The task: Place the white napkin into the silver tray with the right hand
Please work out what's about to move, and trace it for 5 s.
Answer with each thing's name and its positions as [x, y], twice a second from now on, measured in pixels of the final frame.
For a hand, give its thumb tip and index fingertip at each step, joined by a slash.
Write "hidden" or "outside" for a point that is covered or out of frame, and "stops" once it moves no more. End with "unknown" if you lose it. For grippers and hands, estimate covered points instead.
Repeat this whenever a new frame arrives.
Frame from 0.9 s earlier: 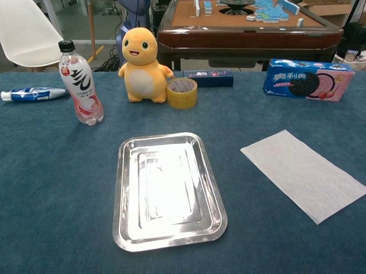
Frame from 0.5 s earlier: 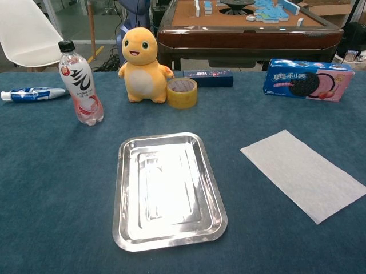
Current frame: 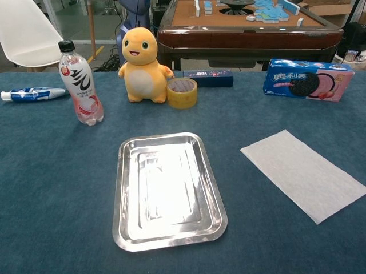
white napkin: [304, 174] [304, 174] [304, 174] [304, 174] [304, 174] [300, 167] [295, 156] [286, 139] [256, 129] [221, 125] [172, 130]
right five-fingered robot hand: outside outside [365, 206]/[348, 172] [356, 215]/[328, 181] [340, 217]/[315, 185] [327, 201]/[315, 184] [313, 177]/[312, 173] [286, 145]/[287, 140] [244, 125]/[245, 120] [204, 118]/[205, 112] [157, 128]/[158, 123]

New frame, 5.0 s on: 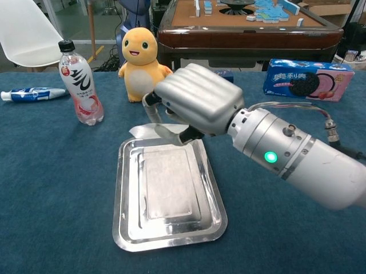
white napkin: [172, 130] [158, 148] [162, 154] [169, 156] [169, 159] [166, 166] [164, 171] [164, 177] [167, 190] stops
right five-fingered robot hand: [157, 128]/[158, 123] [144, 152]/[146, 148] [148, 159]/[150, 154] [156, 161]/[158, 156] [152, 169]/[157, 162] [148, 184]/[136, 155] [144, 191]/[116, 138] [144, 200]/[111, 133] [161, 212]/[130, 151] [201, 186]/[183, 147] [267, 162]/[250, 132]

